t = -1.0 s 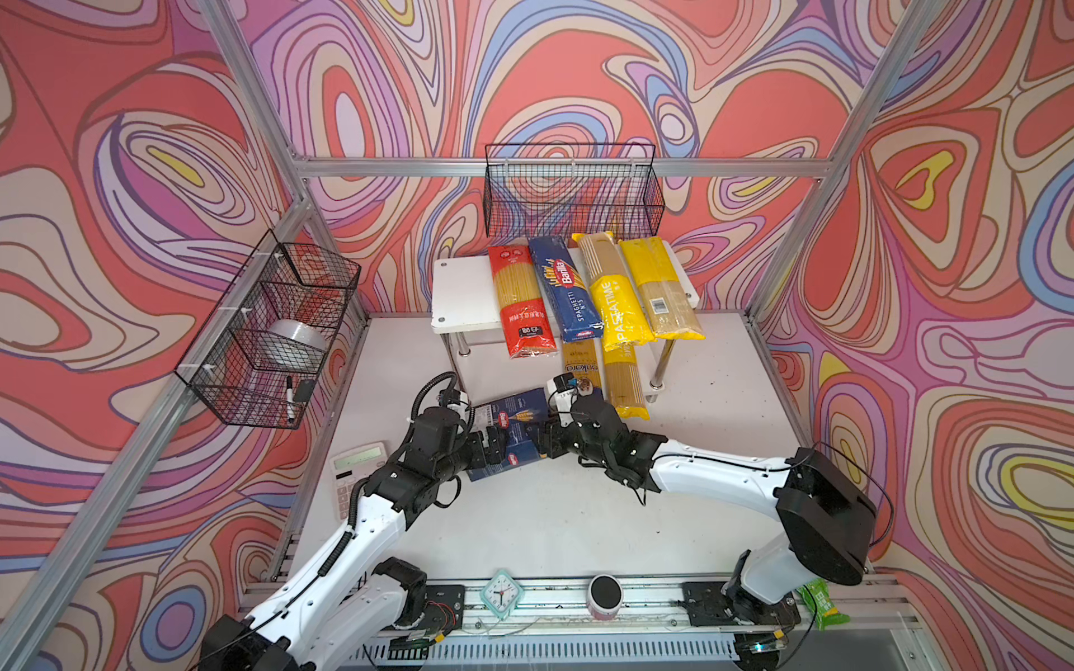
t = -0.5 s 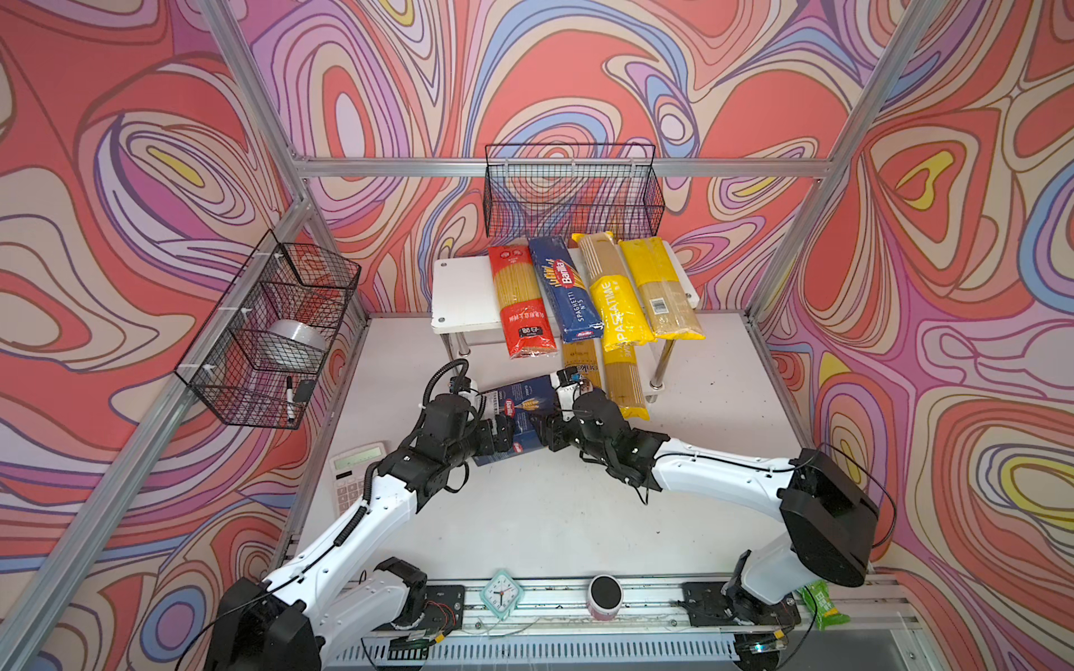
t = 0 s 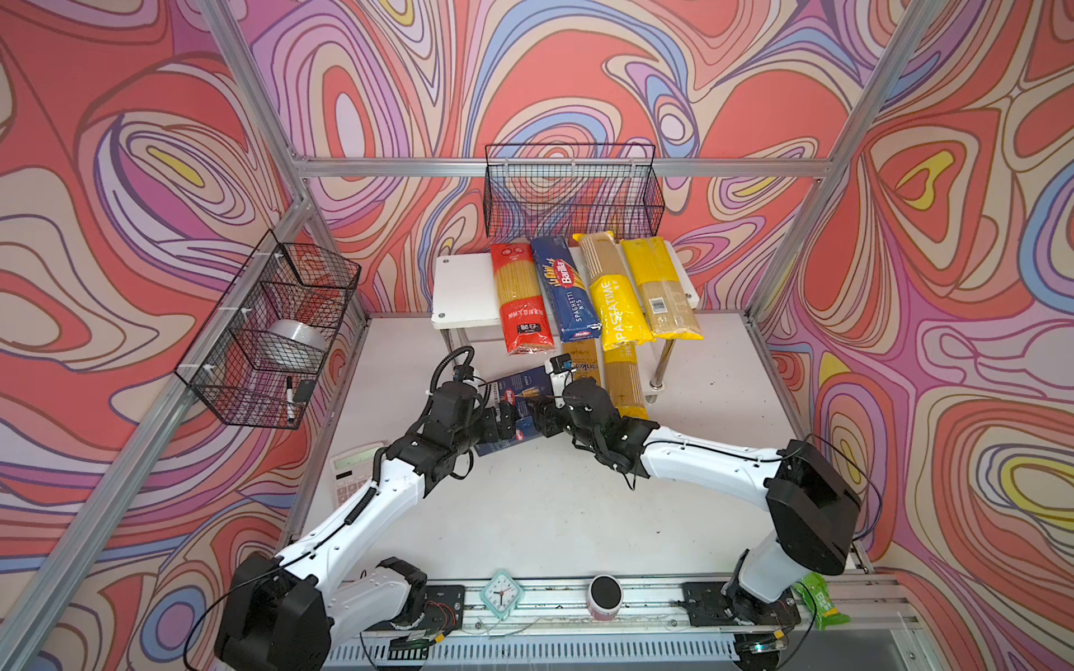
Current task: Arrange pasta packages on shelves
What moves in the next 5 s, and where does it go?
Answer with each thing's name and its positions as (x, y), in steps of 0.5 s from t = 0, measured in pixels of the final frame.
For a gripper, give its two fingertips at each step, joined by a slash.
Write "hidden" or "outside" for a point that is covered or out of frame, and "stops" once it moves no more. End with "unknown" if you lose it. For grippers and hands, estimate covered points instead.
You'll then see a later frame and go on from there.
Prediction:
wide blue pasta box: (517, 409) (521, 406) (525, 403) (529, 399) (526, 391) (525, 383) (524, 372) (522, 376) stops
robot's left gripper: (478, 414)/(518, 410) (480, 410)/(520, 408) (484, 394)/(524, 396) (485, 386)/(525, 388) (482, 387)/(523, 389) (488, 382)/(528, 386) (487, 356)/(529, 359) (483, 357)/(525, 362) (469, 378)/(513, 383) (439, 403)/(485, 401) (416, 430)/(460, 420)
robot's right gripper: (524, 402)/(546, 394) (526, 403)/(548, 395) (534, 421)/(554, 412) (534, 415)/(555, 405) (529, 393)/(551, 383) (534, 389)/(556, 379) (532, 388)/(554, 380) (526, 378)/(549, 370) (518, 387)/(539, 377) (504, 428)/(520, 415) (491, 434)/(507, 423)

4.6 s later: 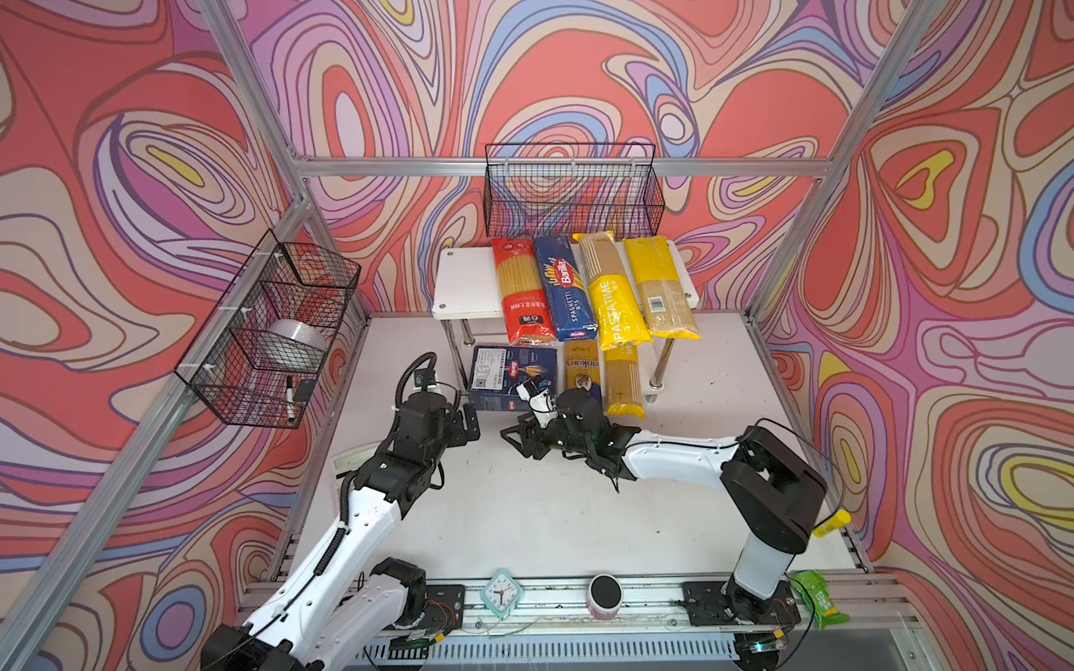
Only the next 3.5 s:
robot's left gripper: (428, 413)/(473, 407) (415, 433)/(459, 422) (413, 436)/(457, 425) (409, 433)/(454, 424) (392, 425)/(435, 417) (411, 410)/(451, 408) stops
robot's right gripper: (501, 434)/(517, 422) (488, 428)/(504, 417) (489, 408)/(505, 399) (502, 404)/(519, 396) (589, 389)/(619, 381) (658, 377)/(697, 377) (670, 389)/(707, 390) (679, 389)/(717, 393)

